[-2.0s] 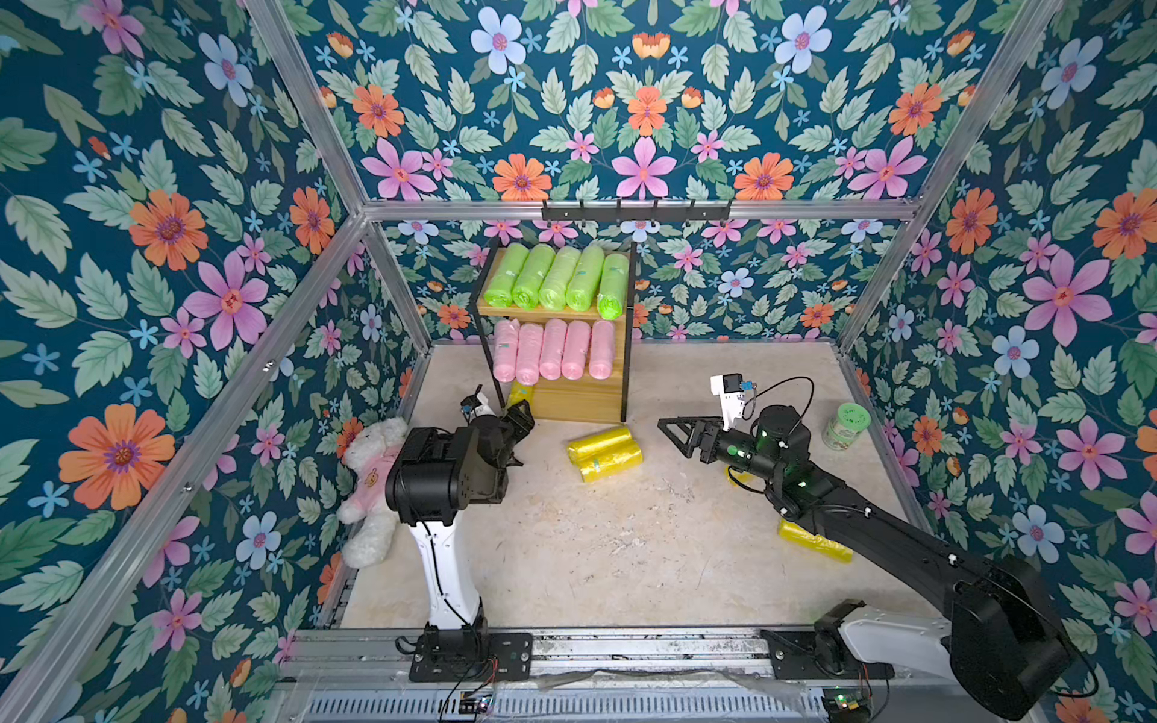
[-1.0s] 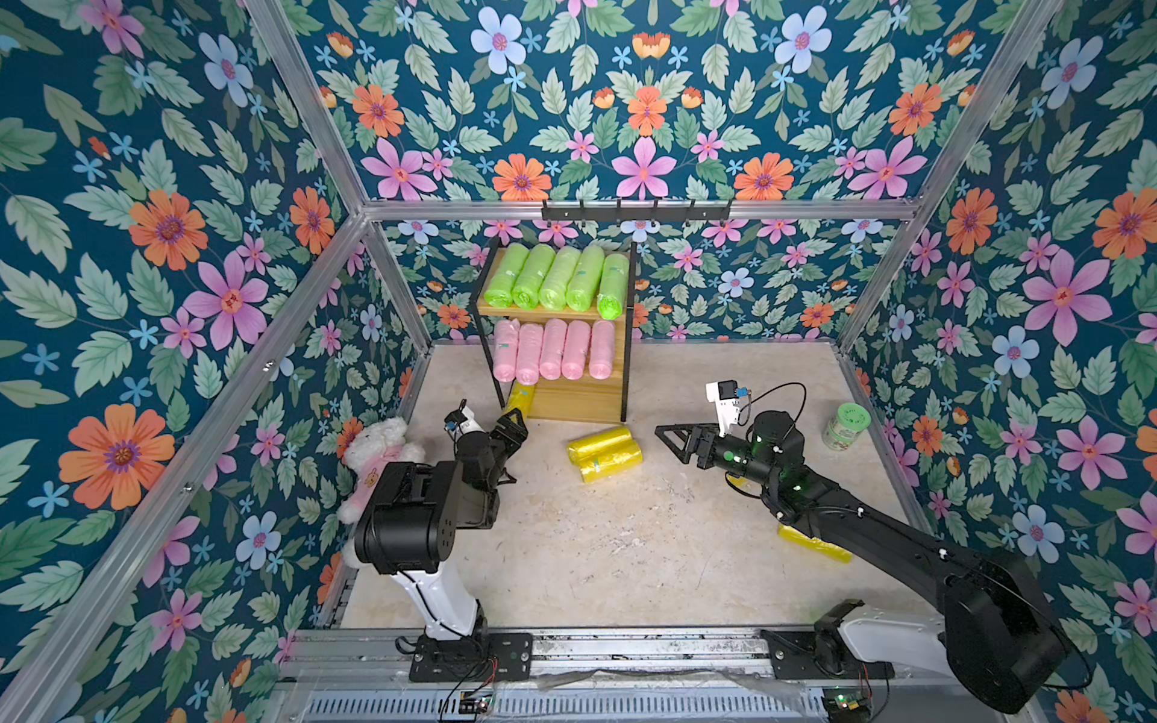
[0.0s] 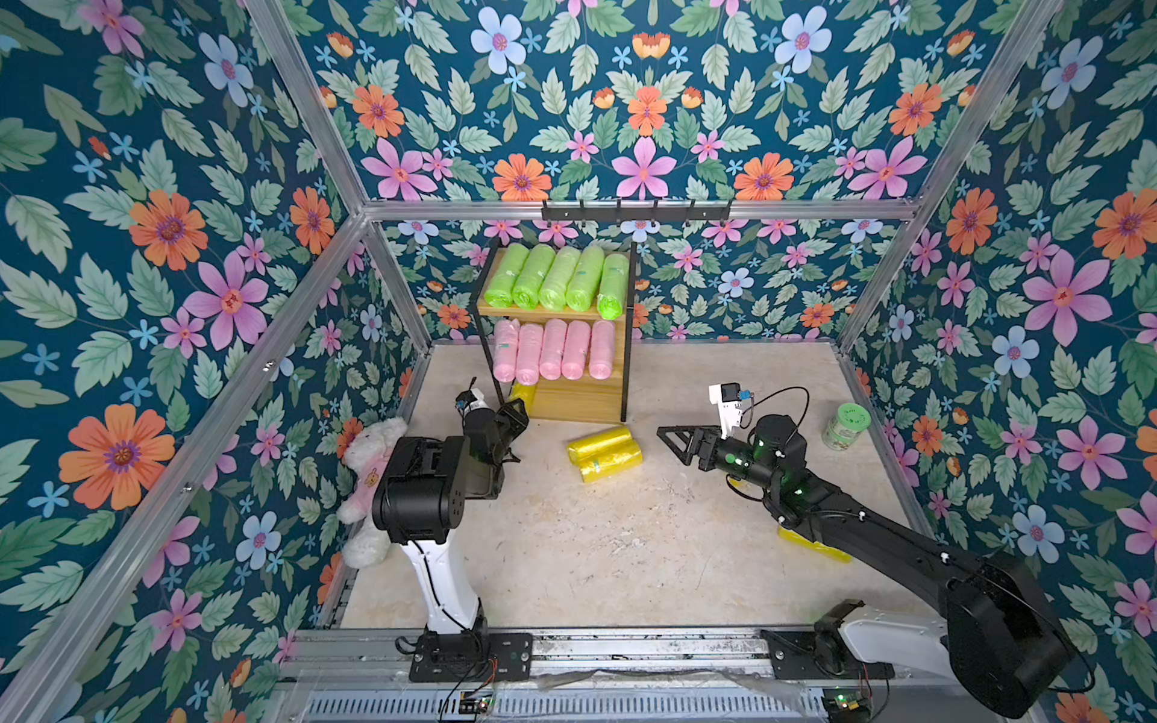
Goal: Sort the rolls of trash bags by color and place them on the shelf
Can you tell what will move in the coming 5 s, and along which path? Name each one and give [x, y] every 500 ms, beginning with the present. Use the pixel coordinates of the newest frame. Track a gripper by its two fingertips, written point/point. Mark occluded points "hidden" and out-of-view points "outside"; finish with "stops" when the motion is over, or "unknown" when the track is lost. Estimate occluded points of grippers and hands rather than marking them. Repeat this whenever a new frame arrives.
yellow trash bag roll: [754, 463] [754, 463] [754, 463] [754, 463] [751, 457] [738, 427] [716, 410] [715, 407] [713, 406] [687, 409] [624, 415]
left gripper: [508, 401]/[523, 399] [508, 416]/[521, 414] [539, 425]/[550, 423] [560, 433]/[571, 436] [576, 432]/[586, 436] [615, 433]/[631, 439] [651, 421]/[674, 427] [673, 411]/[696, 418] [686, 406]/[707, 413] [662, 412]/[681, 417] [603, 420]/[621, 423]
right gripper: [656, 430]/[671, 427] [689, 421]/[703, 418] [752, 443]/[770, 432] [754, 448]/[774, 436] [754, 448]/[771, 440] [744, 418]/[758, 425] [725, 401]/[736, 414] [725, 398]/[735, 412] [724, 395]/[733, 410] [722, 390]/[731, 404] [718, 384]/[727, 385]

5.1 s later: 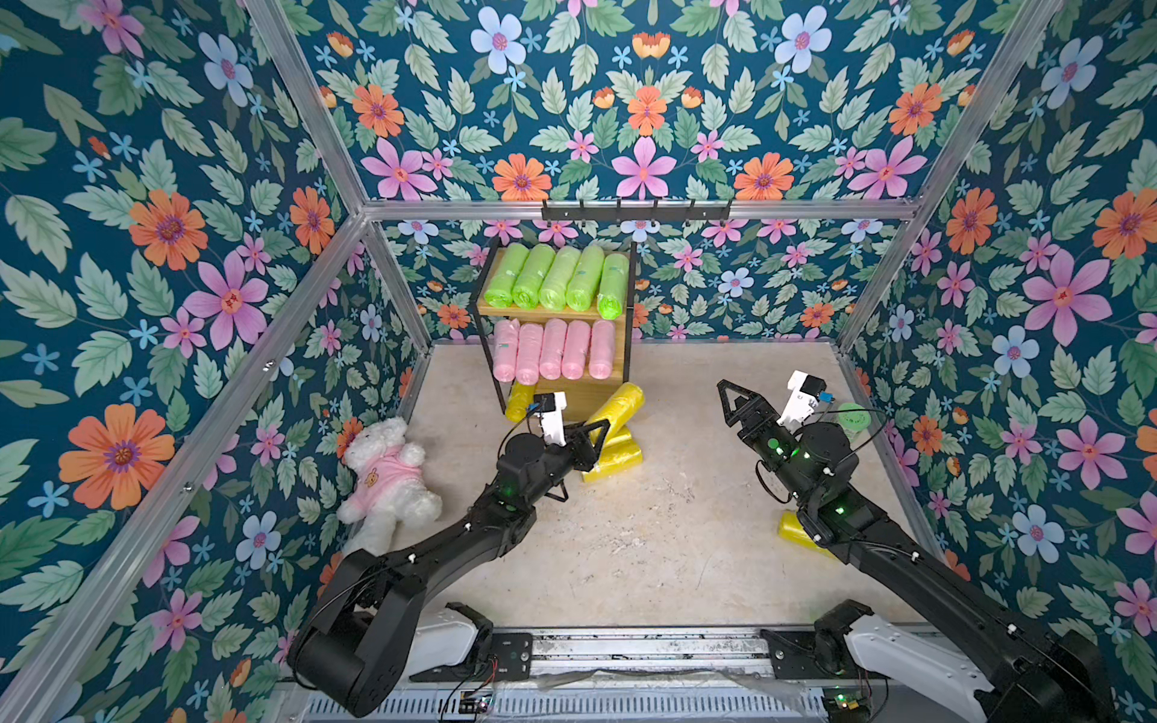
yellow trash bag roll: [611, 416] [541, 418] [535, 410] [542, 399] [544, 394] [544, 394] [551, 398] [569, 408] [568, 399] stops
left gripper: [591, 421]/[609, 425] [524, 430]/[542, 430] [519, 423]/[539, 421] [526, 413]/[546, 410] [528, 408]/[548, 407] [528, 406]/[550, 404] [528, 405]/[549, 404] [530, 407]/[548, 405] [544, 412]/[562, 408] stops
right gripper: [718, 383]/[727, 381] [691, 392]/[701, 390] [685, 392]/[696, 390] [684, 395]/[695, 392] [685, 396]/[696, 394] [687, 400]/[698, 398] stops

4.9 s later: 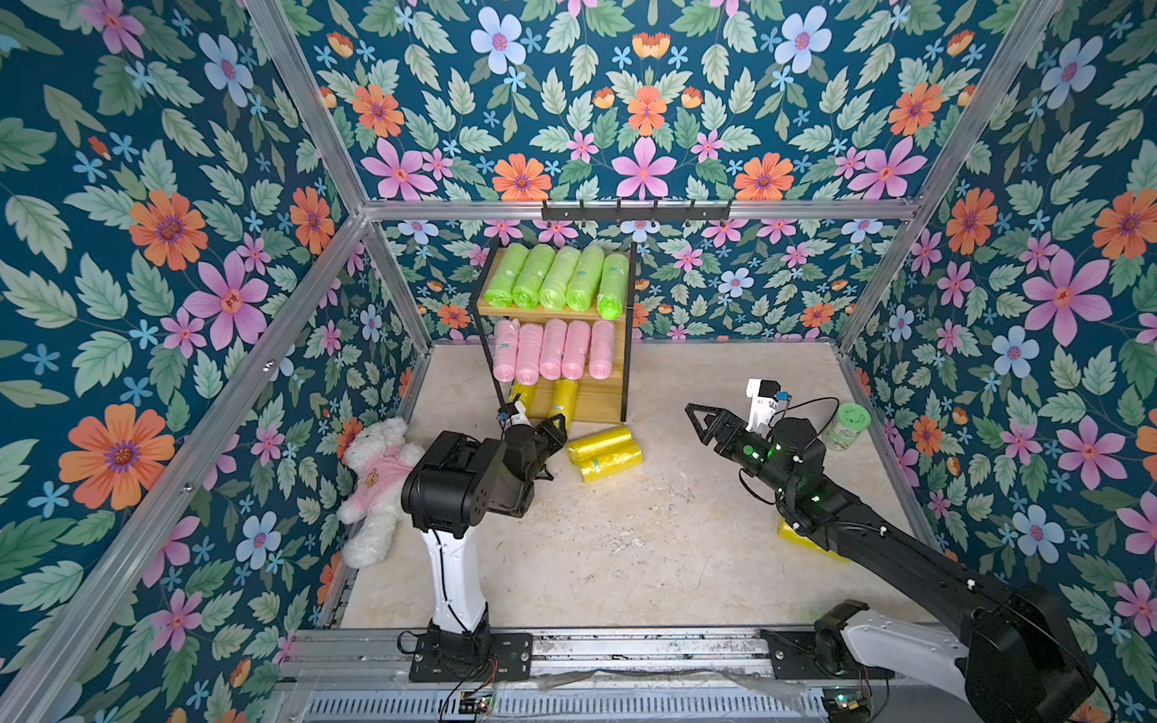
left gripper: [548, 418]/[564, 416] [532, 410]/[546, 407] [533, 407]/[550, 405] [532, 412]/[546, 410] [528, 410]/[542, 408] [528, 419]/[542, 416] [549, 435]/[563, 433] [584, 448]/[598, 452] [592, 455]/[605, 463] [594, 463]/[609, 474] [604, 466]/[622, 479]
right gripper: [685, 407]/[696, 405] [685, 407]/[696, 405] [685, 408]/[696, 405] [685, 410]/[696, 407] [685, 410]/[696, 407] [682, 414]/[692, 410] [679, 424]/[690, 419] [677, 437]/[688, 432] [672, 438]/[683, 430] stops

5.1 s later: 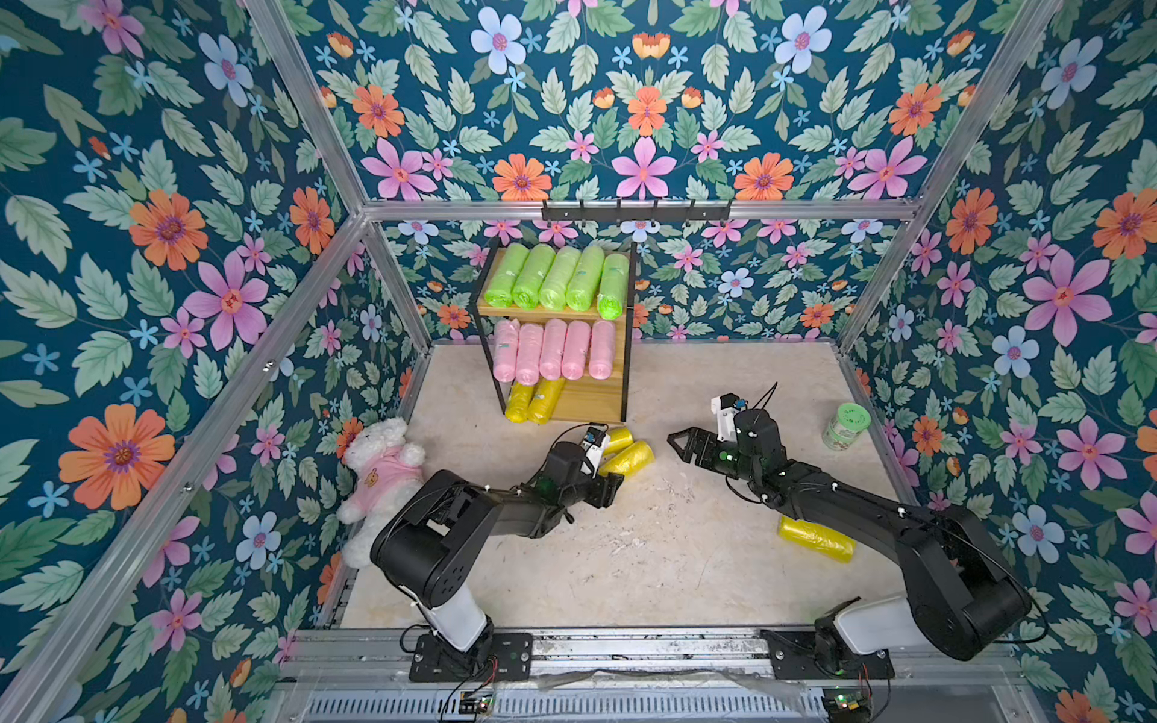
yellow trash bag roll: [625, 465] [622, 468] [578, 434] [565, 416] [563, 407] stops
left gripper: [606, 466]/[624, 479] [600, 475]/[618, 486] [562, 448]/[582, 454] [549, 431]/[570, 433] [549, 421]/[571, 422] [551, 416]/[573, 417] [554, 412]/[576, 413] [554, 410]/[577, 410] [553, 409]/[576, 408] [552, 413]/[574, 411] [554, 427]/[572, 425]

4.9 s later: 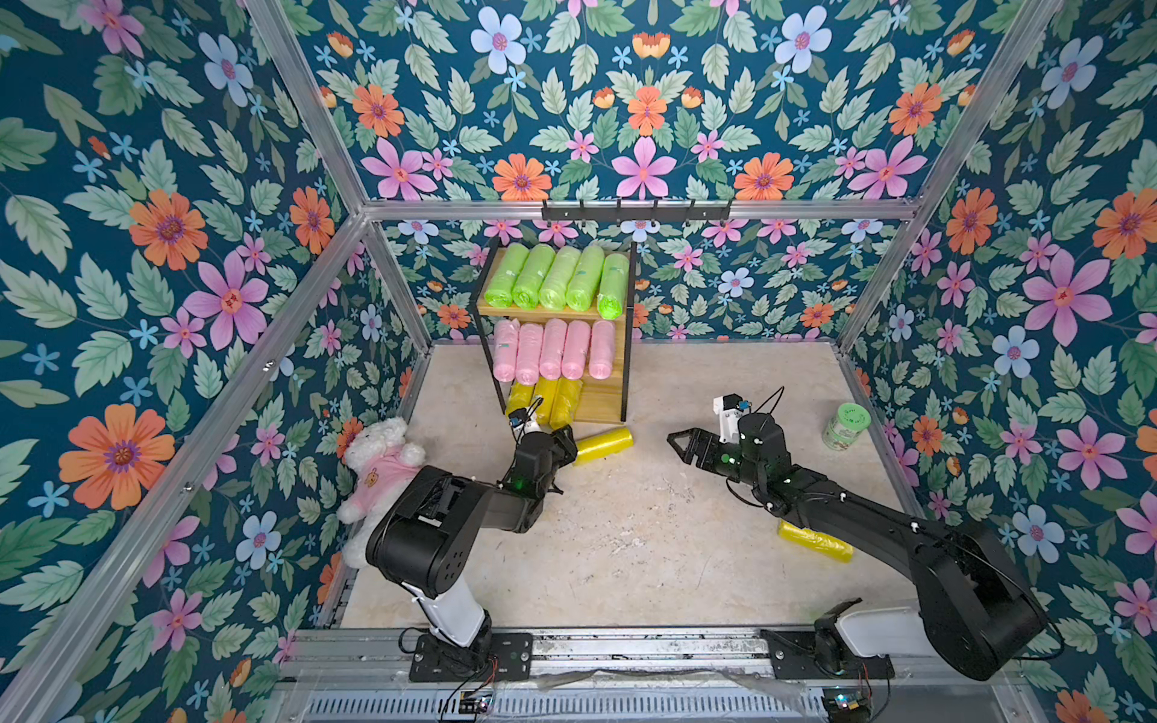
yellow trash bag roll: [602, 445] [602, 445] [602, 445] [603, 445] [610, 446] [611, 447] [606, 447] [587, 437] [586, 414] [591, 403] [590, 401]
left gripper: [553, 428]/[571, 427] [557, 418]/[575, 416] [557, 419]/[575, 417] [574, 429]/[589, 429] [592, 451]/[609, 458] [595, 455]/[614, 460] [590, 459]/[612, 463] [573, 453]/[595, 457] [576, 427]/[596, 429] [580, 414]/[601, 414] [579, 414]/[602, 412]

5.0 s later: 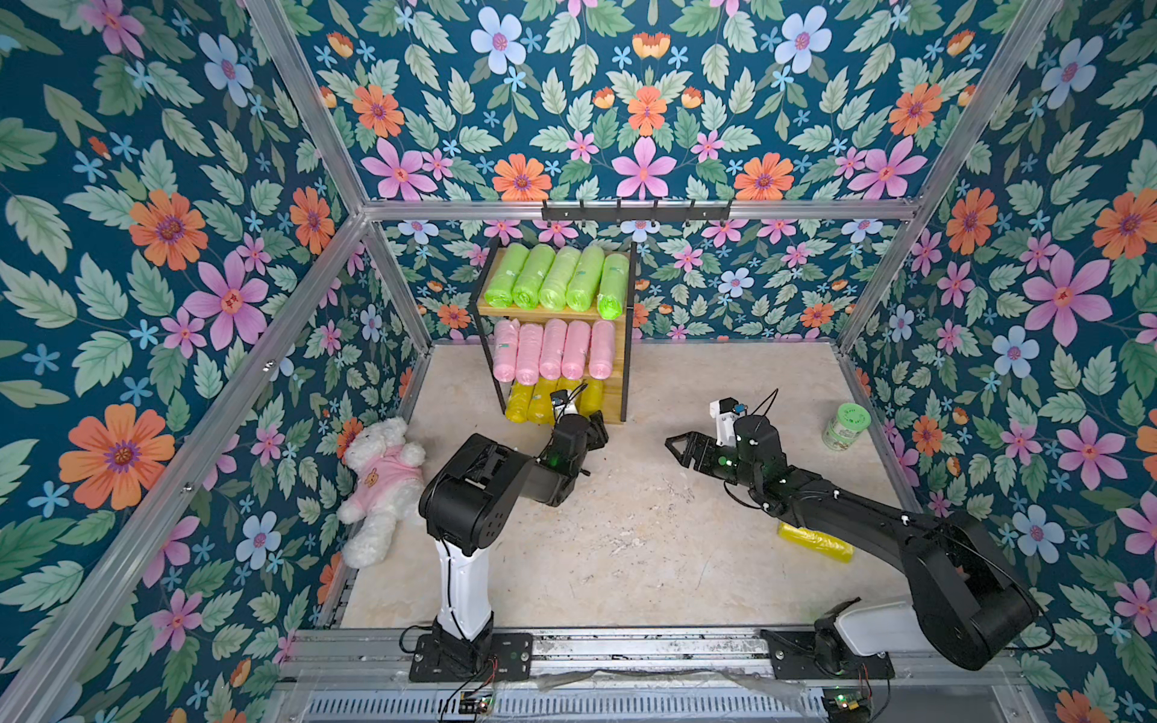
yellow trash bag roll: [817, 537] [817, 537] [817, 537] [817, 537] [817, 537] [817, 537] [816, 538] [796, 551] [776, 565] [759, 579] [754, 587]
left gripper: [578, 414]/[602, 412] [580, 419]/[602, 417] [580, 420]/[601, 418] [581, 412]/[598, 410] [584, 422]/[600, 421] [607, 440]/[621, 440] [620, 450]/[635, 454] [624, 450]/[638, 454] [627, 450]/[642, 453] [629, 444]/[644, 446] [631, 437]/[647, 439]
right gripper: [665, 441]/[676, 436] [664, 441]/[675, 436] [664, 441]/[675, 436] [667, 440]/[677, 435] [678, 440]/[690, 433] [761, 471]/[778, 446] [789, 492]/[811, 470] [771, 493]/[792, 473] [752, 494]/[773, 475] [727, 506]/[739, 478] [712, 553]/[712, 517]

